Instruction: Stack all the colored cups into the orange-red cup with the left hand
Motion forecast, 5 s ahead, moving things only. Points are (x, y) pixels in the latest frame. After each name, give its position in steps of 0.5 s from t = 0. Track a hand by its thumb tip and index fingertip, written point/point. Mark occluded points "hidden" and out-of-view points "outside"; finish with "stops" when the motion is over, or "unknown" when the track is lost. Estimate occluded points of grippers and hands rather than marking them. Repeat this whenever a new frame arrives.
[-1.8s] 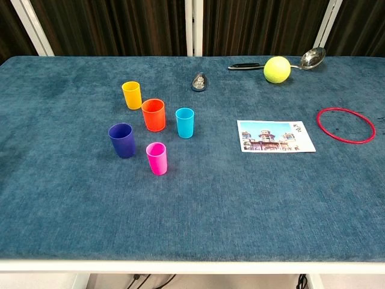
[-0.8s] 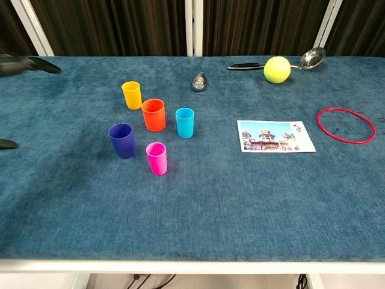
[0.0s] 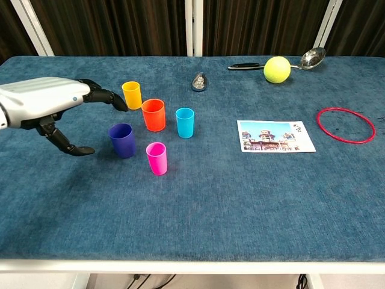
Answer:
dark blue cup: (122, 140) (122, 140) (122, 140) (123, 108) (150, 85) (153, 94) (153, 110) (153, 114) stops
left robot hand: (94, 151)/(127, 110) (114, 154)/(140, 126) (119, 149)/(135, 132) (123, 119)/(137, 99) (150, 95)/(162, 77) (154, 103)/(164, 86) (153, 104)/(171, 79) (138, 89)/(156, 62) (125, 95)/(142, 71) (128, 101)/(141, 84) (132, 99)/(141, 83)

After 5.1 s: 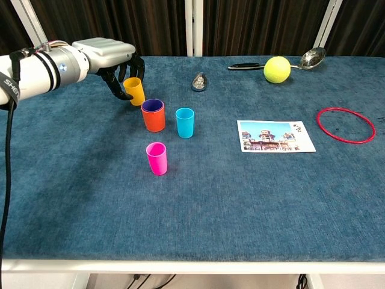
yellow cup: (134, 91) (144, 75) (140, 89) (144, 92) (152, 108) (153, 113) stops
light blue cup: (185, 123) (185, 123) (185, 123) (185, 123) (185, 123) (185, 123) (185, 123) (185, 123) (189, 118) (173, 95) (153, 89)
left robot hand: (132, 98)/(141, 82) (142, 82)/(150, 66) (138, 96)/(148, 79) (142, 100)/(152, 81) (147, 102)/(164, 75) (169, 111)/(198, 77) (177, 130)/(203, 102) (180, 133)/(198, 115) (189, 126)/(200, 113) (174, 102)/(184, 88) (153, 96)/(163, 83)

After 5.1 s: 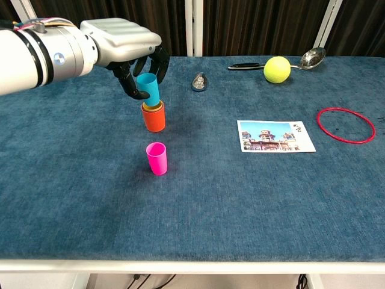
light blue cup: (149, 89) (152, 98) (153, 113) (153, 113) (153, 113) (153, 113) (153, 113) hidden hidden (153, 113) (153, 113)
pink cup: (157, 158) (157, 158) (157, 158) (157, 158) (157, 158) (157, 158) (156, 158) (157, 154) (152, 107) (148, 89) (150, 98)
left robot hand: (149, 96)/(159, 83) (152, 104)/(166, 89) (150, 107)/(183, 70) (121, 166)/(162, 125) (146, 176)/(184, 140) (154, 174)/(173, 155) (159, 171)/(170, 159) (164, 166)/(167, 154) (160, 119)/(163, 107) (155, 99)/(157, 89) (155, 103)/(160, 91)

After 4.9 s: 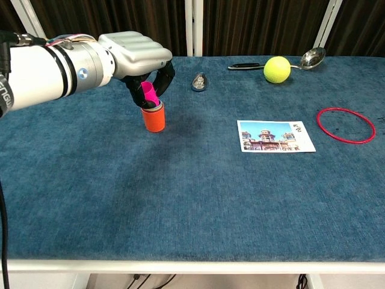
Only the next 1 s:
pink cup: (150, 96) (152, 108) (153, 113)
left robot hand: (155, 105)/(158, 96) (152, 96)/(170, 73) outside

